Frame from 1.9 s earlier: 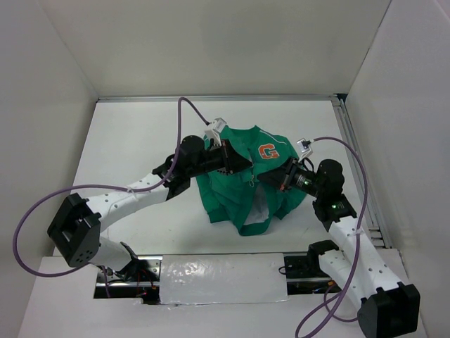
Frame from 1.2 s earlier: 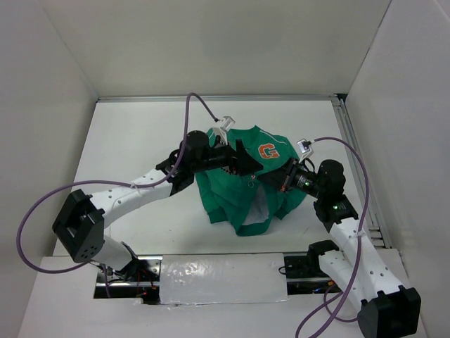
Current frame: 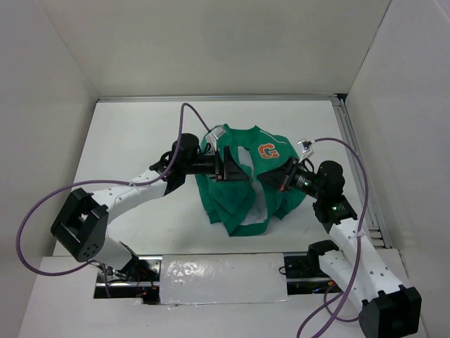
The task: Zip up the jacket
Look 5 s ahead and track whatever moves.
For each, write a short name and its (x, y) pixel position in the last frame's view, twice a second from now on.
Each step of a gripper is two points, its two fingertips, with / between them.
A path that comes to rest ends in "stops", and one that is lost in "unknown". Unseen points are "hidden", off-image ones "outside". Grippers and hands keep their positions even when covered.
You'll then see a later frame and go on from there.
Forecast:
robot's left gripper: (240, 178)/(249, 177) (239, 182)/(246, 177) (243, 185)/(247, 179) (246, 186)/(248, 180) (247, 183)/(249, 179) (249, 179)/(249, 178) (247, 178)/(247, 178) (249, 181)/(250, 181) (249, 180)/(250, 180) stops
robot's right gripper: (258, 175)/(258, 175) (257, 175)/(257, 175) (256, 177)/(256, 177) (255, 177)/(255, 177) (255, 178)/(255, 178) (255, 177)/(255, 177) (256, 174)/(256, 174) (253, 176)/(253, 176) stops

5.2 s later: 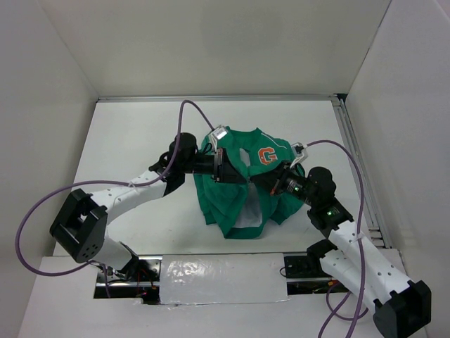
robot's right gripper: (251, 177)/(251, 177) (255, 170)/(255, 170) (254, 177)/(259, 176) (250, 190)/(258, 188) (246, 183)/(251, 182) (248, 182)/(250, 182) (250, 185)/(250, 185) stops

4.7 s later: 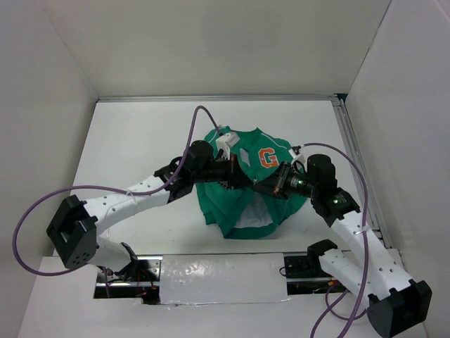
robot's left gripper: (253, 183)/(253, 183) (254, 185)/(254, 185) (243, 175)/(253, 182) (245, 172)/(259, 190) (253, 165)/(262, 178) (253, 173)/(258, 180) (257, 170)/(261, 176) (256, 176)/(256, 176) (249, 184)/(249, 184) (245, 190)/(245, 190) (250, 188)/(250, 188)
robot's right gripper: (253, 187)/(253, 187) (255, 183)/(255, 183) (255, 177)/(255, 177) (255, 177)/(255, 177) (255, 173)/(255, 173) (256, 171)/(256, 171) (256, 172)/(256, 172) (256, 171)/(256, 171) (255, 176)/(255, 176) (245, 176)/(245, 176) (251, 176)/(251, 176)

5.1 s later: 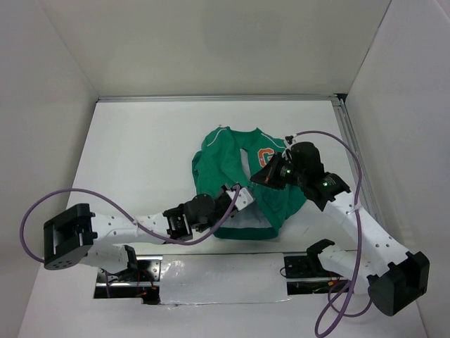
green jacket with orange G: (248, 183) (248, 183) (248, 183) (252, 186) (258, 190) (252, 177) (252, 174) (252, 174) (251, 172) (254, 145) (255, 118)
robot's left gripper: (250, 188)/(250, 188) (253, 183)/(253, 183) (253, 185)/(253, 185) (243, 196)/(243, 196) (231, 210)/(231, 210) (219, 219)/(233, 237) (198, 136)/(218, 137) (207, 135)/(221, 139) (221, 139)/(221, 139) (204, 105)/(204, 105) (166, 92)/(166, 92)
robot's right gripper: (251, 178)/(251, 178) (252, 180)/(254, 182) (257, 179)/(257, 179) (259, 162)/(259, 162) (281, 120)/(281, 120) (261, 98)/(277, 104) (290, 115)/(308, 124) (286, 140)/(301, 146) (288, 146)/(288, 146) (301, 113)/(301, 113) (349, 106)/(349, 106)

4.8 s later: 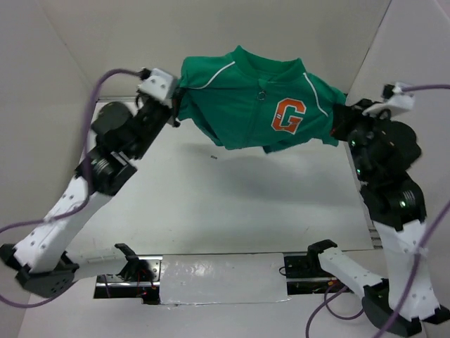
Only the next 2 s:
green jacket with orange G: (259, 103) (248, 148) (241, 163) stops
robot's left gripper: (182, 84)/(182, 84) (182, 85)/(182, 85) (170, 137)/(191, 138) (161, 151)/(183, 149) (152, 161)/(173, 157)
robot's right gripper: (338, 104)/(338, 104) (334, 97)/(334, 97) (295, 135)/(319, 140) (308, 137)/(331, 149) (319, 142)/(341, 157)

